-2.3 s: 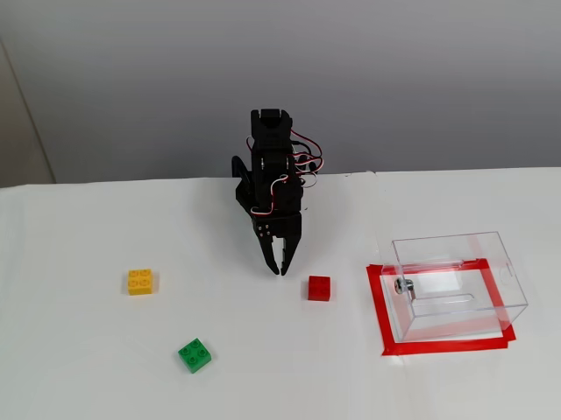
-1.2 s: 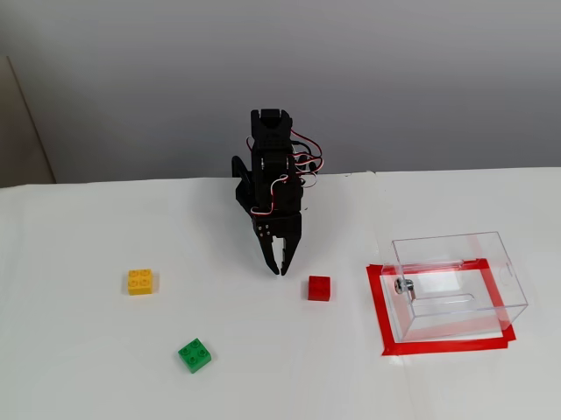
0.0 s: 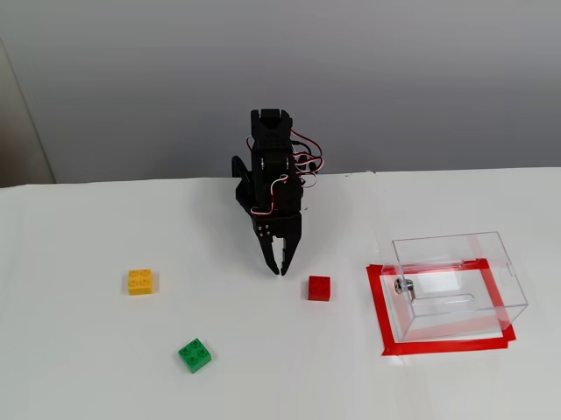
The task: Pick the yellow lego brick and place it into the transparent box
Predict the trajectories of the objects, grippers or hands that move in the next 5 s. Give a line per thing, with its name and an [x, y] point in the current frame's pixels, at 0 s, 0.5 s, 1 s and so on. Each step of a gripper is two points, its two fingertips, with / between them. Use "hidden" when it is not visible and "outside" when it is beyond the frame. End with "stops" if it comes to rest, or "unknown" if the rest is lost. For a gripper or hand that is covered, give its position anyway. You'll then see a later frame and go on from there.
black robot gripper: [278, 274]/[283, 275] [278, 274]/[283, 275] [278, 276]/[284, 276] [273, 272]/[284, 271] [238, 262]/[253, 265] [203, 252]/[223, 260] [168, 242]/[192, 254] [147, 253]/[167, 265] [143, 253]/[159, 268] [145, 254]/[155, 271] [141, 257]/[144, 276]

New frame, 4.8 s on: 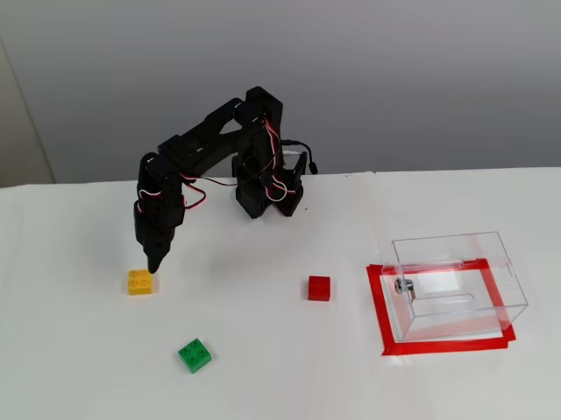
yellow lego brick: [140, 282] [140, 282] [140, 282] [140, 282] [140, 282] [140, 282] [140, 282] [141, 281] [142, 280] [143, 279] [152, 271]
black robot gripper: [147, 255]/[153, 273] [131, 261]/[131, 280] [124, 263]/[123, 283] [124, 263]/[124, 283] [120, 271]/[118, 291] [129, 278]/[128, 299] [134, 282]/[135, 303] [136, 282]/[137, 302] [138, 279]/[138, 298] [139, 276]/[138, 295] [145, 267]/[147, 287]

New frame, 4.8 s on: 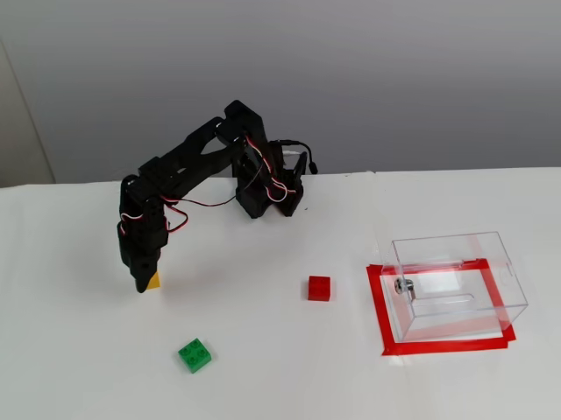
yellow lego brick: [147, 276] [160, 263] [195, 252] [255, 251] [315, 251] [371, 245] [416, 252] [449, 253] [458, 250] [436, 290] [447, 279]
black robot gripper: [142, 273]/[141, 292] [149, 259]/[156, 278] [179, 250]/[195, 266] [237, 257]/[265, 263] [301, 262]/[332, 259] [358, 260]/[388, 249] [404, 267]/[432, 253] [439, 270]/[463, 253] [449, 268]/[471, 249] [443, 271]/[471, 249] [442, 272]/[471, 249]

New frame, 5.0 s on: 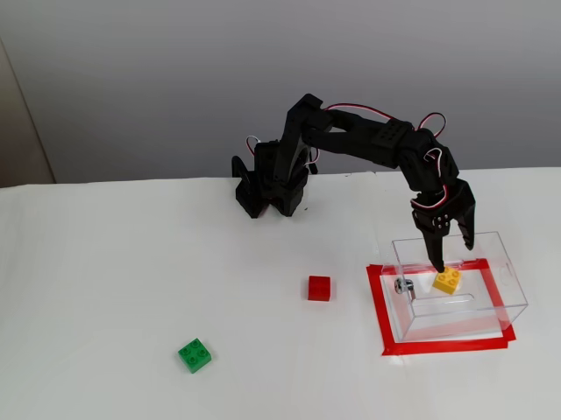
black robot gripper: [442, 272]/[471, 249] [436, 283]/[461, 263] [394, 283]/[410, 274] [337, 288]/[346, 287] [301, 287]/[307, 288] [293, 280]/[299, 281] [290, 274]/[295, 275] [287, 270]/[292, 271] stops

